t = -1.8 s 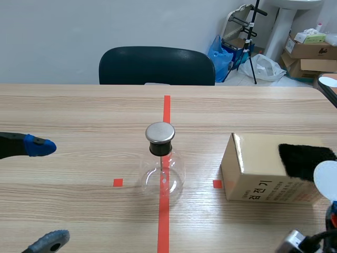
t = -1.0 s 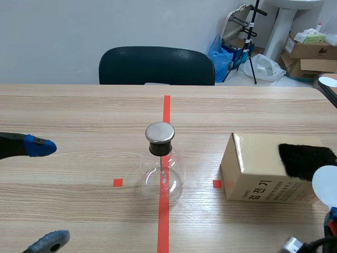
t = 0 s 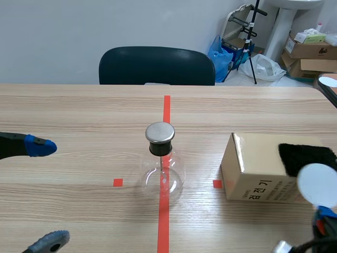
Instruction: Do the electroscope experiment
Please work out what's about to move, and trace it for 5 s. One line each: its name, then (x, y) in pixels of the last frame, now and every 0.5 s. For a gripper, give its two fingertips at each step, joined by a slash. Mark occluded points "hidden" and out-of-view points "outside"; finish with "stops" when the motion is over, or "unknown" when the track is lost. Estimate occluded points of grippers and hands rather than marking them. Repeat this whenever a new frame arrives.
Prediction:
white disc paddle: (319, 186) (320, 186) (320, 185) (320, 183) (320, 182) (329, 180) (322, 174) (303, 142) (281, 116) (255, 101) (225, 109)
robot's left gripper: (56, 154)/(65, 232) (56, 154)/(65, 232) (56, 154)/(65, 232) (56, 155)/(65, 232) (56, 155)/(66, 233) (56, 155)/(66, 233) (56, 155)/(66, 233) (56, 155)/(66, 233) (57, 157)/(66, 234) (102, 189)/(102, 189) (124, 172)/(124, 172)
robot's right gripper: (320, 217)/(320, 217) (314, 216)/(315, 215) (309, 215)/(310, 214) (334, 217)/(334, 216) (323, 213)/(324, 212) (316, 213)/(317, 212) (327, 202)/(328, 201) (313, 158)/(313, 157) (276, 144)/(276, 144) (256, 127)/(256, 126) (228, 132)/(228, 132)

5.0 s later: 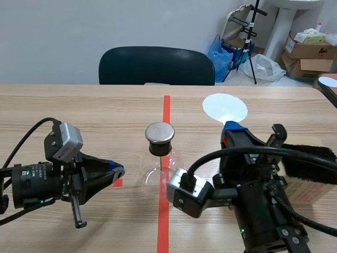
white disc paddle: (225, 109) (220, 116) (215, 123) (215, 123) (215, 123) (215, 123) (215, 123) (215, 123) (213, 123) (211, 123) (191, 127)
robot's left gripper: (124, 172)/(124, 172) (131, 178)/(131, 178) stops
robot's right gripper: (228, 132)/(228, 132) (220, 146)/(220, 146) (220, 145)/(220, 144) (220, 145)/(220, 144) (220, 145)/(220, 144) (220, 145)/(220, 144) (220, 145)/(220, 144) (220, 145)/(220, 144) (220, 145)/(220, 144) (219, 145)/(219, 144) (189, 153)/(189, 152)

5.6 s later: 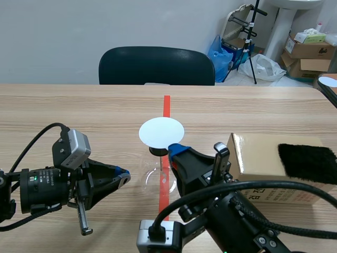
white disc paddle: (162, 133) (162, 133) (165, 132) (204, 124) (238, 118) (240, 118) (204, 123) (176, 127) (168, 130) (168, 130) (177, 127)
robot's right gripper: (174, 156)/(174, 155) (174, 156)/(174, 155) (177, 154)/(177, 153) (211, 142)/(211, 141) (242, 139)/(242, 138) (247, 139)/(247, 138) (211, 142)/(211, 142) (182, 151)/(182, 150) (179, 152)/(179, 151) (179, 152)/(179, 151) (182, 151)/(182, 150)

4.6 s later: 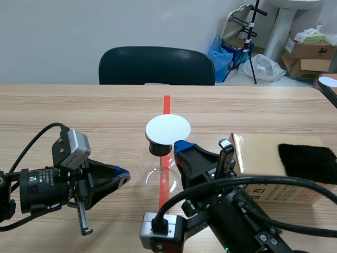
white disc paddle: (168, 130) (179, 126) (225, 118) (241, 117) (247, 117) (247, 117) (247, 117) (247, 117) (247, 117) (241, 117) (220, 119)
robot's right gripper: (179, 152)/(179, 151) (188, 148)/(188, 148) (227, 139)/(227, 138) (247, 138)/(248, 138) stops

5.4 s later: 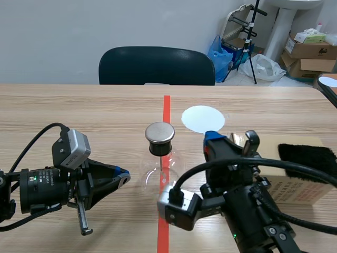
white disc paddle: (203, 120) (170, 129) (168, 130) (167, 130) (167, 130) (167, 130) (167, 130) (167, 130) (167, 130) (167, 130) (178, 127)
robot's right gripper: (209, 142)/(210, 141) (181, 151)/(181, 151) (179, 152)/(179, 152) (179, 152)/(179, 152) (179, 152)/(179, 152) (179, 152)/(179, 152) (179, 152)/(179, 152) (179, 152)/(179, 152) (179, 152)/(179, 152) (179, 152)/(179, 152) (185, 149)/(185, 149)

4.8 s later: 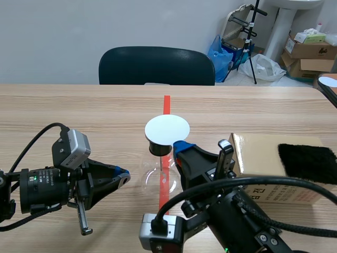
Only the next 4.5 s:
white disc paddle: (167, 130) (201, 123) (243, 117) (259, 118) (222, 124) (180, 130) (161, 133) (172, 129) (211, 120) (246, 117)
robot's left gripper: (130, 177)/(130, 177) (130, 178)/(130, 178) (119, 181)/(119, 181) (92, 184)/(92, 184) (99, 194)/(99, 194) (120, 166)/(120, 166) (122, 172)/(122, 172) (129, 179)/(129, 179) stops
robot's right gripper: (179, 152)/(179, 152) (207, 142)/(207, 142) (249, 138)/(249, 138) (259, 139)/(259, 138) (219, 140)/(220, 139) (181, 151)/(181, 151) (173, 155)/(173, 155) (175, 154)/(175, 154) (220, 140)/(221, 139) (252, 138)/(252, 138)

